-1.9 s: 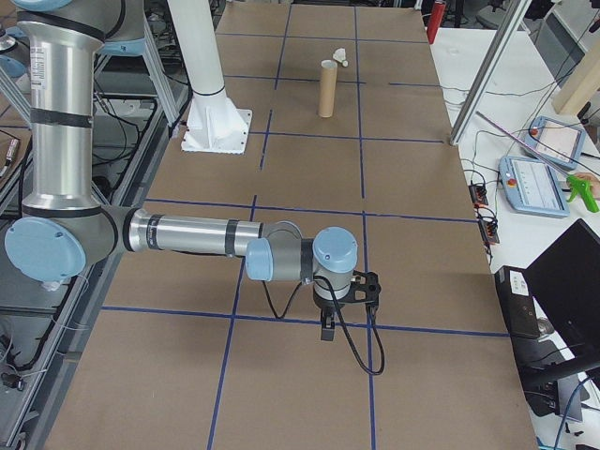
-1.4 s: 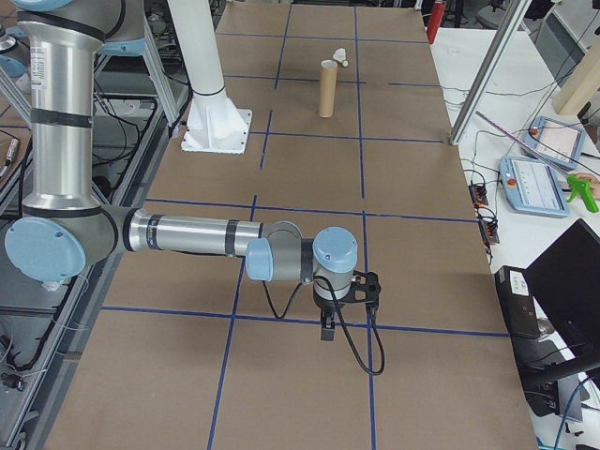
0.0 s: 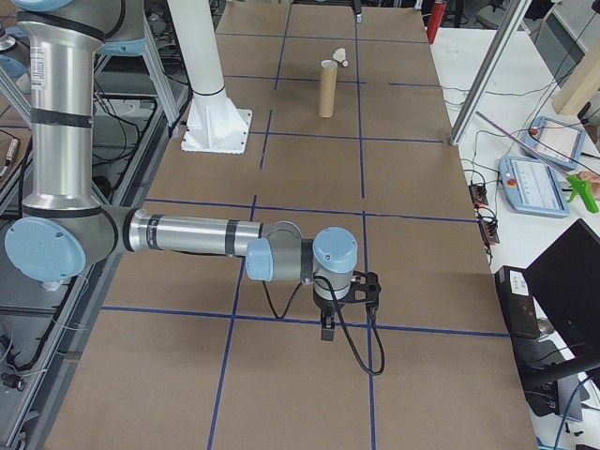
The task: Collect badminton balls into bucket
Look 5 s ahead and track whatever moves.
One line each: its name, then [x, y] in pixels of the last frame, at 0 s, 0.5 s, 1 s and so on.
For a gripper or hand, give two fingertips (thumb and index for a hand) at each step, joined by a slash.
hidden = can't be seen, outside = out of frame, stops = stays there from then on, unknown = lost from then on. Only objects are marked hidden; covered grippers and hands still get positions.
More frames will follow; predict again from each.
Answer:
white badminton shuttlecock: [340, 57] [340, 57] [340, 57] [340, 57] [340, 57] [340, 57] [340, 58] [338, 54] [336, 42] [335, 26] [334, 23]
right gripper: [358, 22]/[360, 20] [350, 29]/[353, 27] [341, 36]/[347, 35] [337, 44]/[344, 42] [337, 52]/[344, 49] [337, 55]/[343, 52] [339, 56]/[342, 54] [339, 53]/[340, 50] [338, 41]/[339, 38] [337, 25]/[338, 23] [335, 22]/[336, 19]
human hand: [578, 174]/[572, 185] [577, 175]/[570, 185] [576, 175]/[569, 185] [576, 176]/[569, 186] [576, 176]/[570, 186] [577, 177]/[570, 187] [577, 178]/[569, 188] [578, 181]/[569, 191] [580, 186]/[570, 197] stops

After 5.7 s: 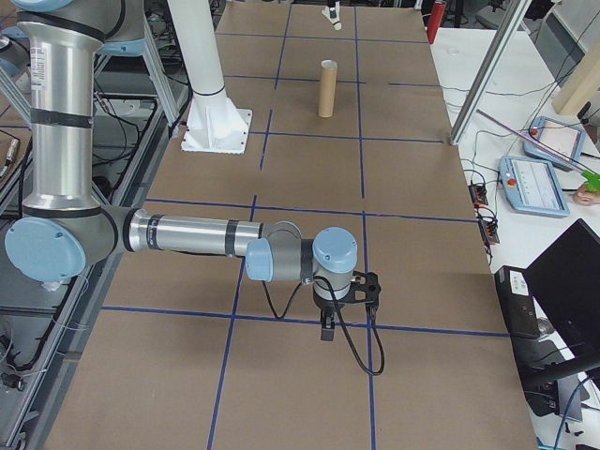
white badminton shuttlecock: [332, 18] [329, 31] [328, 41] [329, 50] [329, 59] [329, 63] stops
right gripper: [333, 18]/[333, 15] [330, 33]/[330, 29] [329, 43]/[329, 39] [329, 50]/[329, 46] [328, 57]/[329, 54] [330, 57]/[329, 53] [332, 52]/[330, 48] [345, 42]/[341, 37] [370, 25]/[367, 21] outside outside

